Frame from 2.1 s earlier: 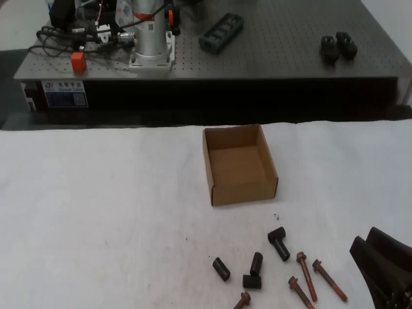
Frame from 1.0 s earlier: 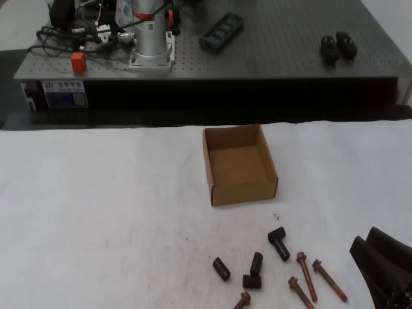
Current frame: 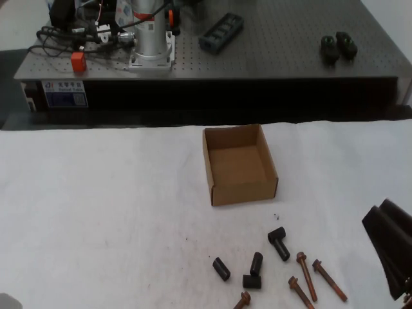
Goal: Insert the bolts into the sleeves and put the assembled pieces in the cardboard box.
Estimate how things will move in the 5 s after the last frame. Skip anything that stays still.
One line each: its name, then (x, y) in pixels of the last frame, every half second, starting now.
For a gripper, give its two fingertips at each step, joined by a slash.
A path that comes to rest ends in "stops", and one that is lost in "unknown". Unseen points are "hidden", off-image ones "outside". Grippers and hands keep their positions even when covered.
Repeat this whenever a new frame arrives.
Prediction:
rusty bolt: (329, 280) (329, 280) (329, 280) (329, 280) (329, 280) (329, 280) (336, 279) (351, 278) (367, 276) (374, 277) (367, 257)
black sleeve: (256, 264) (256, 264) (256, 264) (256, 264) (256, 264) (256, 264) (256, 264) (256, 264) (256, 264) (256, 264) (258, 249)
left gripper: outside outside outside outside outside outside (197, 248)/(185, 238) (218, 249)/(217, 245) (238, 250)/(248, 252) (249, 260)/(261, 261) (254, 256)/(263, 253)
right gripper: (370, 213)/(386, 202) (335, 239)/(352, 236) (320, 257)/(337, 255) (318, 271)/(334, 266) (318, 276)/(334, 271) (319, 280)/(333, 275) (326, 282)/(339, 277) (343, 279)/(356, 275) (361, 277)/(372, 273) (369, 277)/(379, 273) (362, 256)/(370, 252)

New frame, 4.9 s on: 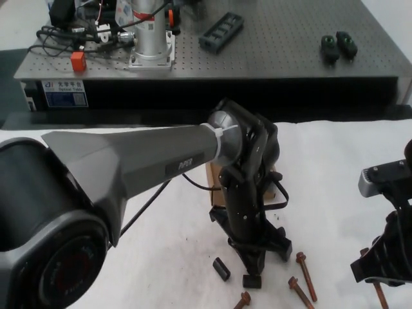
rusty bolt: (375, 279) (335, 167) (289, 85) (281, 114) (271, 130) (258, 132) hidden (254, 164) (259, 164) (264, 164) hidden
rusty bolt: (307, 276) (307, 276) (307, 276) (307, 276) (307, 276) (307, 276) (307, 276) (308, 276) (309, 276) (311, 276) (355, 271)
black sleeve: (257, 265) (265, 189) (272, 158) (272, 162) (266, 148) (259, 126) hidden (253, 154) (258, 156) (262, 159) hidden
left gripper: (252, 272)/(261, 268) (261, 193)/(270, 190) (281, 168)/(277, 158) (280, 172)/(276, 160) (274, 156)/(269, 145) (257, 127)/(258, 119) (246, 135)/(255, 132) (245, 150)/(256, 147) (240, 135)/(252, 133) (234, 121)/(249, 119) (252, 165)/(269, 152)
right gripper: (370, 279)/(380, 276) (329, 164)/(332, 156) (283, 82)/(288, 68) (276, 108)/(281, 95) (276, 122)/(280, 108) (313, 158)/(315, 145) (357, 231)/(366, 213) (343, 261)/(360, 238) (327, 269)/(341, 254) (310, 276)/(321, 270) (350, 271)/(359, 266)

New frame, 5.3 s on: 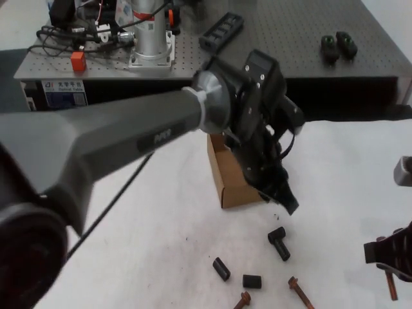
rusty bolt: (388, 268) (388, 270) (389, 272) (368, 239) (317, 154) (274, 84) (267, 76) (260, 82) (234, 111) (244, 137) (250, 162)
black sleeve: (276, 234) (276, 235) (275, 235) (272, 220) (263, 181) (257, 148) (255, 134) (251, 115) (237, 96) (245, 126) (252, 156)
left gripper: (266, 200)/(284, 178) (269, 216)/(280, 198) (272, 232)/(277, 217) (271, 227)/(272, 215) (266, 191)/(264, 178) (261, 160)/(257, 147) (261, 148)/(256, 135) (257, 127)/(252, 114) (242, 107)/(238, 96) (245, 134)/(249, 126) (245, 159)/(259, 154)
right gripper: (382, 266)/(391, 260) (382, 268)/(392, 262) (382, 269)/(392, 264) (362, 235)/(371, 228) (311, 148)/(319, 137) (269, 76)/(276, 61) (262, 67)/(269, 52) (265, 66)/(272, 49) (286, 81)/(296, 61) (323, 171)/(341, 148) (350, 248)/(373, 220)

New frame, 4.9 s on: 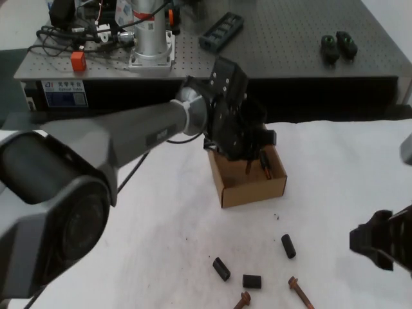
rusty bolt: (251, 158) (256, 167) (263, 172) (263, 172) (263, 172) (263, 172) (263, 172) hidden hidden (263, 172) (263, 172)
rusty bolt: (303, 295) (303, 295) (303, 295) (305, 296) (308, 297) (318, 298) (350, 294) (359, 290) (351, 264) (315, 193) (266, 134)
black sleeve: (252, 151) (256, 162) (261, 170) (261, 170) (261, 170) (261, 170) (261, 170) hidden hidden (261, 170) (261, 170)
black sleeve: (252, 281) (252, 281) (252, 281) (252, 281) (252, 281) (252, 281) (252, 281) (252, 281) (252, 281) hidden (247, 190)
left gripper: (248, 155)/(257, 151) (239, 141)/(256, 138) (232, 119)/(252, 119) (226, 152)/(243, 152) (220, 179)/(235, 181) (225, 199)/(238, 199) (253, 267)/(260, 252) (253, 289)/(257, 275) (253, 267)/(256, 256) (254, 226)/(254, 214) (254, 203)/(249, 190)
right gripper: (353, 243)/(377, 217) (326, 268)/(346, 251) (295, 294)/(312, 291) (300, 298)/(313, 295) (304, 302)/(315, 298) (314, 303)/(324, 298) (346, 295)/(355, 289) (354, 290)/(363, 284) (345, 263)/(353, 256) (308, 192)/(314, 181) (261, 132)/(267, 118)

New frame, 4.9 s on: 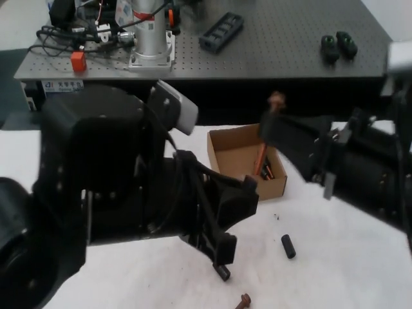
cardboard box: (247, 165) (247, 165) (247, 165) (247, 165) (247, 165) (247, 165) (247, 165) (246, 165) (243, 164) (235, 161) (233, 160)
rusty bolt: (266, 164) (266, 164) (266, 164) (266, 164) (266, 164) (266, 164) (266, 164) (265, 164) (264, 164) (254, 165) (248, 165)
rusty bolt: (263, 172) (263, 172) (263, 172) (263, 172) (263, 172) (263, 172) (262, 172) (262, 172) (260, 172) (247, 173) (239, 174)
rusty bolt: (267, 133) (261, 135) (259, 142) (238, 132) (241, 140) (248, 155) (246, 168) (242, 170) (245, 169) (235, 166) (228, 165)
black sleeve: (263, 159) (263, 159) (263, 159) (263, 159) (263, 159) (263, 159) (263, 159) (263, 159) (262, 159) (253, 160) (247, 161)
black sleeve: (261, 170) (261, 170) (261, 170) (261, 170) (261, 170) (261, 170) (261, 170) (260, 170) (259, 170) (245, 170) (238, 172)
black sleeve: (247, 190) (247, 189) (248, 182) (237, 132) hidden hidden (246, 163) (242, 165) (246, 165) (236, 162) (228, 161)
left gripper: (254, 203)/(249, 190) (254, 202)/(249, 189) (255, 195)/(250, 182) (244, 141)/(239, 129) (242, 137)/(246, 130) (243, 149)/(255, 145) (237, 141)/(254, 139) (213, 111)/(231, 106) (173, 91)/(189, 78) (165, 86)/(178, 72) (164, 88)/(177, 74)
right gripper: (262, 132)/(268, 118) (256, 134)/(263, 120) (253, 140)/(260, 126) (266, 125)/(275, 109) (318, 140)/(326, 125) (343, 160)/(357, 144) (318, 158)/(339, 149) (300, 151)/(311, 152) (284, 171)/(290, 167) (272, 173)/(276, 169) (269, 156)/(274, 153)

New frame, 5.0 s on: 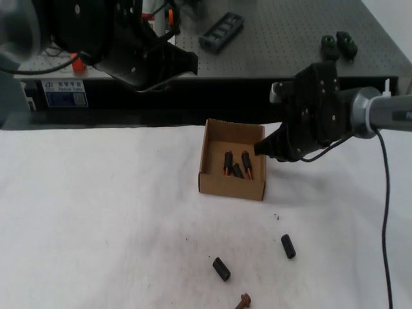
black sleeve: (288, 247) (288, 247) (288, 247) (288, 247) (288, 247) (288, 247) (288, 247) (288, 247) (292, 245) (317, 246) (369, 265)
left gripper: (164, 88)/(177, 74) (164, 88)/(177, 74) (164, 88)/(177, 74) (164, 88)/(177, 74) (164, 89)/(177, 75) (165, 91)/(178, 77) (169, 100)/(182, 84) (172, 102)/(184, 86) (180, 115)/(193, 102) (219, 189)/(236, 188) (265, 308)/(282, 305)
right gripper: (269, 156)/(274, 153) (269, 145)/(273, 141) (268, 145)/(272, 141) (266, 144)/(270, 139) (267, 140)/(273, 136) (286, 148)/(301, 146) (288, 242)/(305, 235) (283, 254)/(299, 247) (289, 253)/(298, 249) (314, 253)/(323, 250) (364, 273)/(373, 269)

